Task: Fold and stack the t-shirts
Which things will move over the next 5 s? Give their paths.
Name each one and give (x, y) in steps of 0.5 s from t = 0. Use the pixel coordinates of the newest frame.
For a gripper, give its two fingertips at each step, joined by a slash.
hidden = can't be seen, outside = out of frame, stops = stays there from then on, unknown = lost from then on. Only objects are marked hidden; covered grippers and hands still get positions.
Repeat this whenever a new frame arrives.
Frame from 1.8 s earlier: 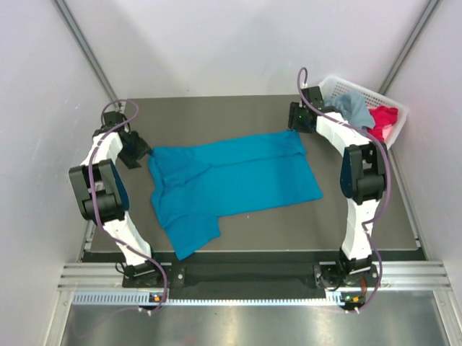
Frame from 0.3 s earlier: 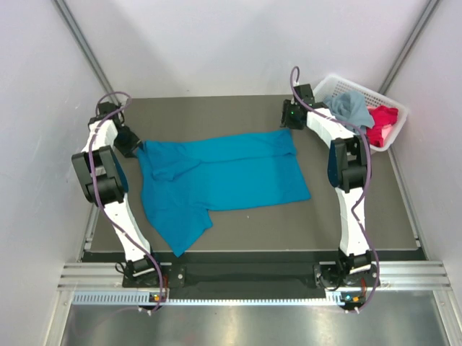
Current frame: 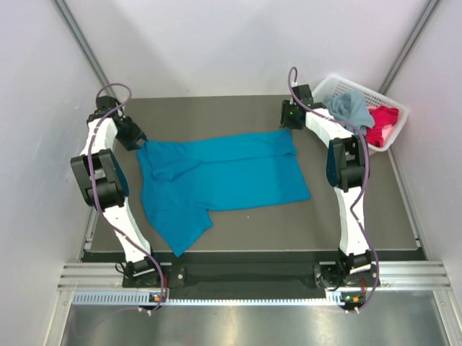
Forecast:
robot's left gripper: (141, 147)/(147, 141) (154, 149)/(160, 143) (148, 143)/(155, 138) (143, 147)/(149, 142) (149, 148)/(151, 146) (148, 144)/(148, 144) (139, 143)/(146, 135) (157, 152)/(163, 146) (161, 164)/(168, 158) (162, 168)/(169, 161) (162, 170)/(168, 163)
robot's right gripper: (282, 126)/(290, 128) (282, 128)/(291, 129) (283, 133)/(291, 134) (287, 133)/(290, 133) (289, 133)/(289, 133) (288, 129)/(288, 129) (283, 120)/(291, 122) (246, 119)/(256, 123) (192, 150)/(203, 154) (192, 158)/(202, 162) (187, 156)/(196, 161)

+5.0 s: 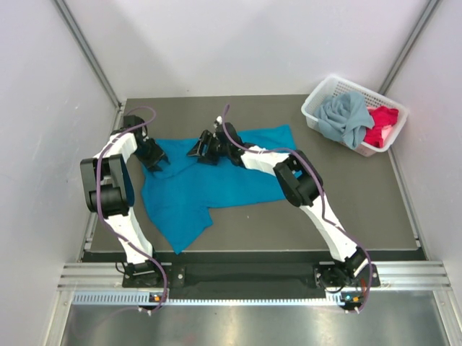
robot's right gripper: (187, 156)/(196, 161) (178, 153)/(186, 159) (173, 147)/(180, 153) (184, 160)/(193, 164) (187, 161)/(196, 165) (186, 159)/(196, 163) (188, 159)/(197, 163) (183, 156)/(191, 160) (176, 144)/(183, 151) (185, 162)/(190, 168) (187, 166)/(188, 166)

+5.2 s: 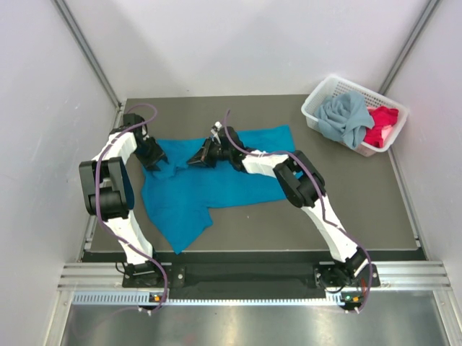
robot's left gripper: (160, 169)/(168, 163) (153, 166)/(163, 159) (147, 175)/(156, 167) (156, 175)/(158, 174) (156, 172)/(156, 172) (148, 170)/(154, 165) (153, 164)/(158, 158) (154, 168)/(159, 162) (139, 130)/(145, 121) (146, 137)/(149, 130) (146, 141)/(149, 134)
robot's right gripper: (187, 163)/(187, 163) (189, 164)/(189, 164) (189, 163)/(189, 163) (188, 163)/(188, 163) (192, 168)/(192, 168) (195, 166)/(197, 168) (196, 163)/(199, 164) (233, 145)/(238, 146) (255, 138)/(261, 140) (267, 133)/(272, 135) (266, 133)/(272, 135)

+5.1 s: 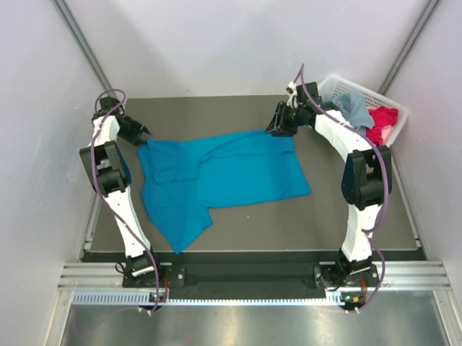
teal t-shirt: (214, 177) (214, 177) (214, 177) (214, 177) (214, 177) (214, 177) (214, 176) (213, 172) (212, 165) stops
robot's left gripper: (146, 142)/(150, 135) (149, 142)/(150, 138) (149, 147)/(149, 147) (144, 148)/(147, 143) (137, 142)/(146, 134) (140, 145)/(149, 140) (145, 145)/(145, 145) (148, 134)/(148, 134) (138, 132)/(142, 128) (134, 145)/(141, 137) (168, 176)/(171, 174)
robot's right gripper: (266, 133)/(272, 135) (266, 134)/(272, 136) (265, 132)/(270, 134) (268, 129)/(272, 130) (275, 129)/(277, 129) (276, 128)/(277, 129) (275, 129)/(276, 129) (273, 129)/(273, 129) (273, 122)/(273, 123) (275, 116)/(290, 119) (276, 176)/(294, 175)

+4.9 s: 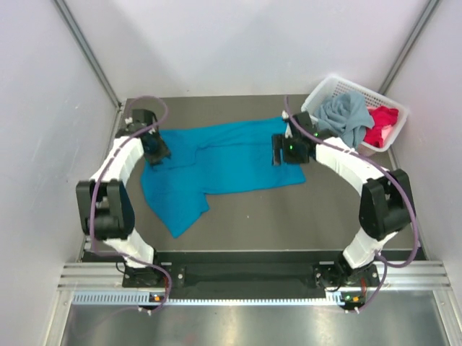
robot's left gripper: (161, 162)/(168, 158) (172, 217)/(176, 215) (167, 235)/(178, 228) (175, 229)/(175, 229) (173, 225)/(173, 225) (173, 221)/(173, 221) (173, 221)/(173, 221) (171, 221)/(171, 221) (169, 218)/(169, 218) (167, 208)/(167, 208) (169, 157)/(169, 157)
robot's right gripper: (275, 163)/(292, 162) (276, 176)/(293, 174) (277, 182)/(294, 181) (290, 178)/(307, 181) (300, 177)/(311, 180) (297, 176)/(305, 180) (298, 177)/(308, 182) (301, 179)/(310, 184) (304, 185)/(304, 185) (308, 195)/(308, 195) (302, 167)/(302, 167)

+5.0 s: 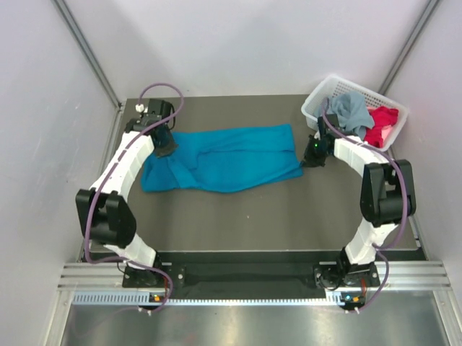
robot's left gripper: (168, 154)/(168, 154) (168, 133)/(168, 133) (163, 131)/(163, 131) (150, 133)/(150, 133) (153, 134)/(153, 134) (144, 136)/(157, 129) (124, 188)/(134, 175) (139, 192)/(147, 179) (143, 187)/(149, 176) (144, 178)/(145, 178) (139, 170)/(139, 170)
robot's right gripper: (302, 166)/(302, 166) (299, 154)/(299, 154) (297, 148)/(297, 148) (298, 149)/(298, 149) (296, 149)/(296, 149) (292, 144)/(300, 147) (295, 152)/(310, 157) (288, 159)/(303, 163) (287, 161)/(301, 166) (291, 164)/(294, 165) (293, 165)/(293, 165)

